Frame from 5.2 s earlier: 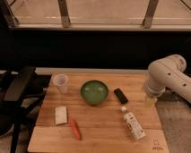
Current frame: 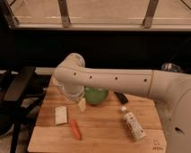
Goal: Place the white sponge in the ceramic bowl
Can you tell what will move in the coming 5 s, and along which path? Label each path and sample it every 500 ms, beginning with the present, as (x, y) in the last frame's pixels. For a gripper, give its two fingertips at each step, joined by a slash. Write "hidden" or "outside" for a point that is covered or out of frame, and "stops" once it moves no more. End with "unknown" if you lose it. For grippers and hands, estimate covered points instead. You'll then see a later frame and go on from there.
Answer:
robot's right gripper: (83, 113)/(68, 102) (78, 115)/(63, 105) (73, 118)/(58, 109) (70, 120)/(56, 111) (68, 122)/(54, 113) (66, 123)/(52, 115) (64, 124)/(50, 116) (63, 124)/(50, 116) (62, 121)/(45, 119) (62, 118)/(44, 121) (63, 118)/(46, 122)

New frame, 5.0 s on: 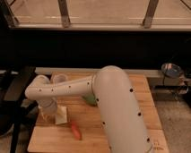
white sponge: (61, 115) (61, 114) (62, 113) (62, 111) (63, 110) (63, 108) (64, 107) (64, 106) (65, 104) (65, 103) (66, 102)
robot's right gripper: (63, 118)/(46, 122) (63, 117)/(46, 121) (65, 117)/(48, 120) (67, 117)/(50, 120) (67, 117)/(51, 120) (68, 116)/(52, 119) (68, 116)/(52, 118) (66, 115)/(55, 117) (66, 113)/(55, 115) (64, 107)/(58, 108) (66, 101)/(60, 102)

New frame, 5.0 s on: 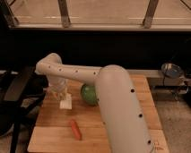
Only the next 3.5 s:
white sponge: (66, 102) (69, 100) (72, 98) (75, 96) (78, 94) (81, 93) (84, 91) (87, 89)
robot's right gripper: (66, 101)/(60, 102) (68, 95)/(67, 95) (74, 91)/(73, 91) (80, 88)/(79, 88) (84, 88)/(83, 88) (86, 87)/(85, 87) (89, 87)/(83, 87) (92, 87)/(79, 87)

